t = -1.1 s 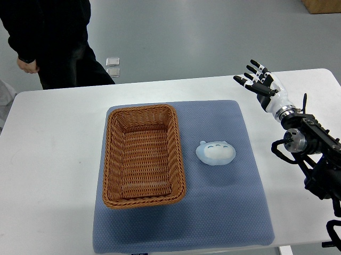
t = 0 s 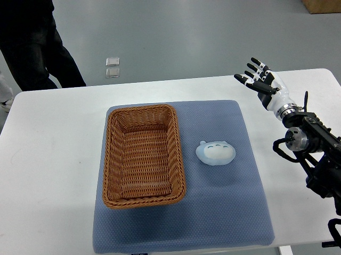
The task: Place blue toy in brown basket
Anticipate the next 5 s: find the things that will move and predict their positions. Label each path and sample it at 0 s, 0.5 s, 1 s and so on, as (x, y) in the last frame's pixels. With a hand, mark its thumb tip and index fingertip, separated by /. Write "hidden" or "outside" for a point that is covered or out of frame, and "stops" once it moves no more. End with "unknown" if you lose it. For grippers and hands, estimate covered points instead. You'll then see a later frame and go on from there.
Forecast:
blue plush toy: (216, 153) (216, 153) (216, 153) (216, 153) (216, 153) (216, 153) (218, 152) (214, 130) (175, 120) (138, 139) (130, 149)
white and black robot hand: (235, 76)/(252, 58) (236, 72)/(253, 54) (233, 73)/(250, 53) (228, 108)/(223, 77) (226, 142)/(204, 106) (224, 164)/(199, 133) (219, 161)/(201, 141) (210, 131)/(202, 120) (171, 121)/(161, 110) (142, 140)/(122, 119) (167, 128)/(151, 101)

